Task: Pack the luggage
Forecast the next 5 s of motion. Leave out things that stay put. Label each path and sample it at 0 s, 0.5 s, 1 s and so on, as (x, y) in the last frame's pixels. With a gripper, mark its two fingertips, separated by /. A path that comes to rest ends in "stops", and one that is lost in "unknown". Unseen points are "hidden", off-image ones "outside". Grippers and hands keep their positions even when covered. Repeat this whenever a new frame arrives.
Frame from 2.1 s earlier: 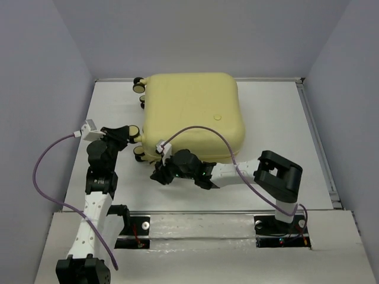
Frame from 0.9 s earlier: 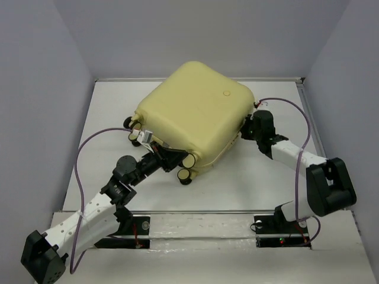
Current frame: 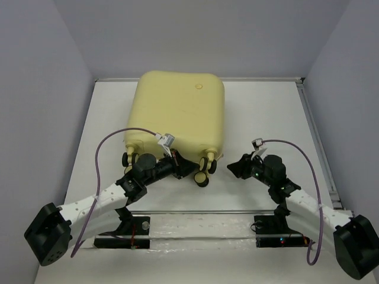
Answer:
robot's left gripper: (199, 165)/(199, 165) (194, 167)/(196, 169) (198, 173)/(207, 180) (203, 171)/(213, 179) (206, 170)/(215, 177) (206, 169)/(215, 176) (206, 168)/(215, 175) (205, 167)/(212, 170) stops
robot's right gripper: (226, 166)/(230, 164) (222, 160)/(226, 157) (219, 153)/(223, 149) (220, 155)/(223, 152) (218, 156)/(221, 153) (218, 153)/(220, 151) (218, 151)/(220, 149) (217, 156)/(217, 156) (217, 166)/(217, 166) (225, 155)/(230, 152) (219, 153)/(224, 147)

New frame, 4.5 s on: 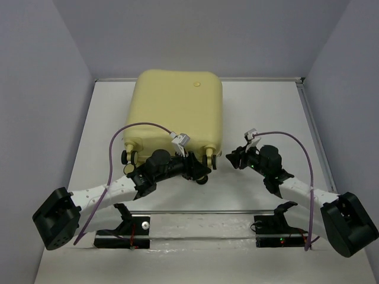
yellow wheeled suitcase: (174, 118) (174, 118) (174, 118) (174, 118) (176, 118) (178, 114) (179, 113) (179, 113) (180, 113) stops
robot's left gripper: (205, 166)/(211, 169) (205, 166)/(211, 169) (205, 167)/(211, 169) (205, 165)/(212, 167) (211, 160)/(218, 163) (214, 146)/(228, 151) (157, 135)/(172, 135) (139, 163)/(160, 158) (136, 157)/(153, 152) (148, 152)/(166, 149) (155, 153)/(171, 151)
robot's right gripper: (225, 155)/(230, 152) (219, 153)/(224, 147) (217, 153)/(218, 152) (218, 154)/(218, 154) (210, 167)/(210, 167) (188, 166)/(188, 166) (197, 174)/(198, 174) (206, 164)/(218, 162) (206, 158)/(218, 156) (206, 153)/(219, 152) (211, 149)/(220, 147)

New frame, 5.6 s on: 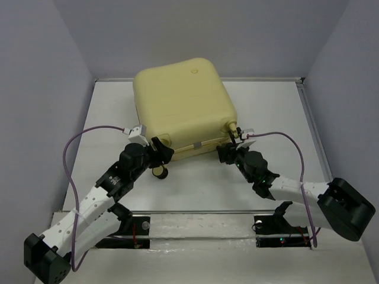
robot's left gripper: (160, 153)/(173, 150) (160, 155)/(172, 152) (161, 157)/(173, 154) (161, 157)/(173, 154) (162, 157)/(173, 154) (172, 157)/(182, 154) stops
robot's right gripper: (217, 145)/(227, 143) (218, 151)/(228, 148) (217, 147)/(223, 146) (214, 149)/(215, 148) (209, 153)/(210, 153) (160, 185)/(160, 185) (197, 157)/(208, 153) (211, 151)/(220, 150) (206, 149)/(212, 147) (207, 148)/(212, 147) (212, 147)/(212, 147)

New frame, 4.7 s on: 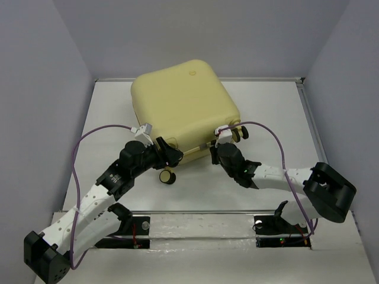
robot's left gripper: (172, 155)/(182, 153) (174, 155)/(184, 152) (176, 155)/(186, 151) (176, 153)/(185, 148) (177, 153)/(187, 148) (175, 151)/(186, 146) (172, 149)/(183, 144) (160, 156)/(163, 155) (165, 158)/(173, 158) (168, 156)/(176, 156) (173, 156)/(175, 157)
robot's right gripper: (211, 147)/(212, 146) (201, 155)/(201, 155) (167, 168)/(167, 168) (152, 175)/(159, 169) (174, 180)/(189, 168) (168, 155)/(184, 144) (166, 154)/(176, 146) (173, 151)/(183, 144) stops

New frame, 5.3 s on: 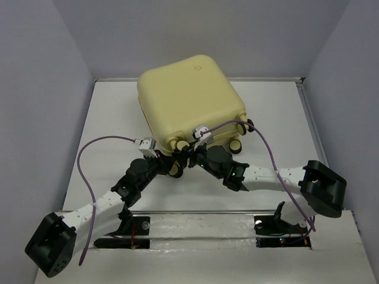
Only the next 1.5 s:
robot's left gripper: (174, 156)/(174, 156) (165, 157)/(165, 157) (162, 156)/(162, 156) (116, 131)/(129, 122)
robot's right gripper: (173, 151)/(182, 144) (183, 156)/(192, 149) (186, 159)/(195, 152) (173, 159)/(182, 152)

